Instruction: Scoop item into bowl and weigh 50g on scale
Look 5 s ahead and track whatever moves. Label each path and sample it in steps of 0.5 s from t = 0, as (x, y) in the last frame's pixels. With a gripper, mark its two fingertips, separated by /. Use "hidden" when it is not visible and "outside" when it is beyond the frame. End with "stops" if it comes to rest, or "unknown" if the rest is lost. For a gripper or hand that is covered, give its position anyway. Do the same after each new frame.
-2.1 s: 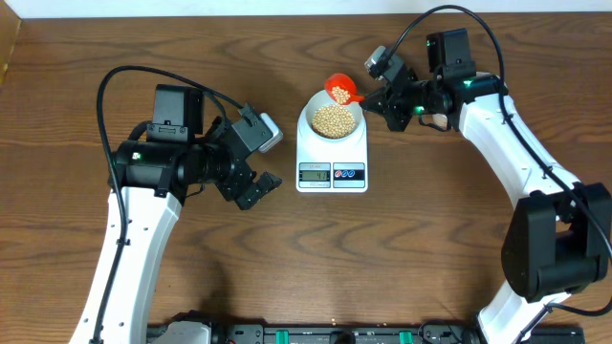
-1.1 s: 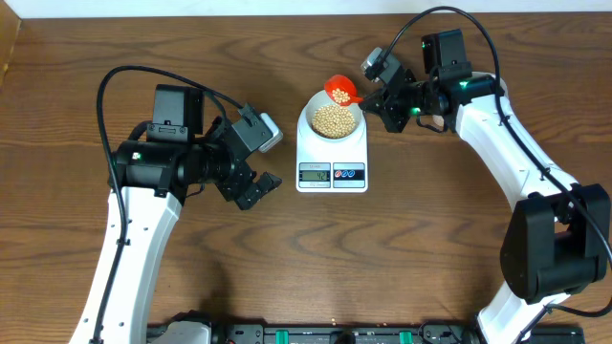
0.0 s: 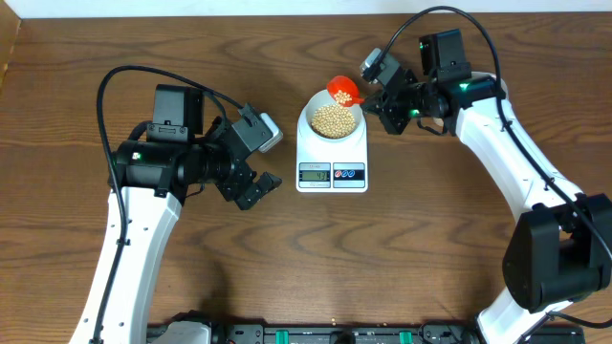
red measuring scoop: (351, 96) (351, 94) (352, 93) (352, 92) (349, 89) hidden hidden hidden hidden (469, 95) (465, 97)
robot's right gripper: (363, 106)/(363, 106) (364, 103)/(364, 103) (366, 103)/(366, 103) (366, 103)/(366, 103) (364, 100)/(364, 100) (464, 87)/(464, 87) (484, 112)/(484, 112) (481, 119)/(481, 119) (483, 118)/(483, 118) (463, 114)/(463, 114) (459, 115)/(459, 115)

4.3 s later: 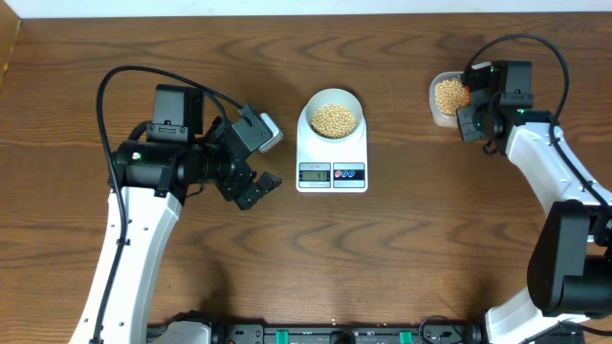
red measuring scoop: (471, 94) (466, 96) (468, 98) (477, 98) (488, 97) (485, 89) (449, 79) (400, 81) (363, 88) stops
robot's right gripper: (472, 114)/(472, 114) (456, 115)/(456, 115) (464, 114)/(464, 114) (470, 110)/(470, 110) (487, 108)/(487, 108) (488, 101)/(488, 101) (457, 87)/(457, 87) (391, 97)/(391, 97) (374, 102)/(374, 102) stops

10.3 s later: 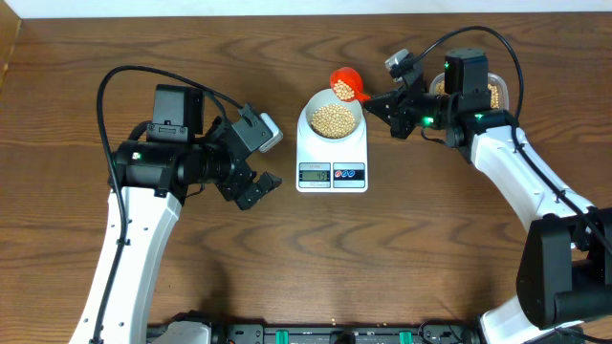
red measuring scoop: (355, 91) (353, 91) (355, 91) (354, 90) (357, 87) (373, 79) (433, 72) (479, 80) (488, 91) (495, 83) (494, 79)
robot's right gripper: (366, 104)/(366, 104) (364, 104)/(364, 104) (366, 105)/(366, 105) (365, 103)/(365, 103) (368, 100)/(368, 100) (386, 92)/(386, 92) (445, 81)/(445, 81) (497, 97)/(497, 97) (493, 105)/(493, 105) (495, 97)/(495, 97) (495, 96)/(495, 96)

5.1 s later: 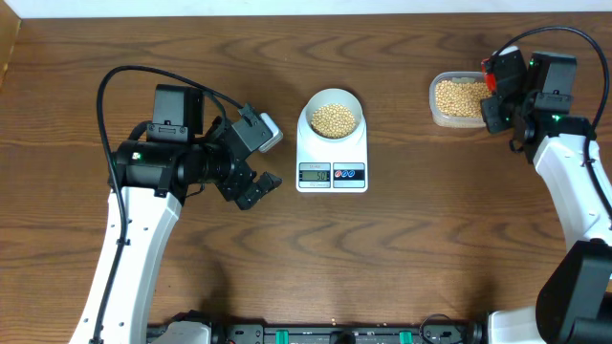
red measuring scoop: (493, 78) (509, 53) (536, 17) (559, 49) (577, 122) (541, 182) (494, 190) (471, 195) (465, 202) (463, 210) (463, 210)
robot's right gripper: (497, 96)/(497, 96) (507, 75)/(507, 75) (534, 23)/(534, 23) (574, 57)/(574, 57) (579, 141)/(579, 141) (528, 194)/(528, 194) (480, 198)/(480, 198) (463, 199)/(468, 205) (463, 189)/(489, 216) (478, 176)/(511, 203) (477, 132)/(513, 143)

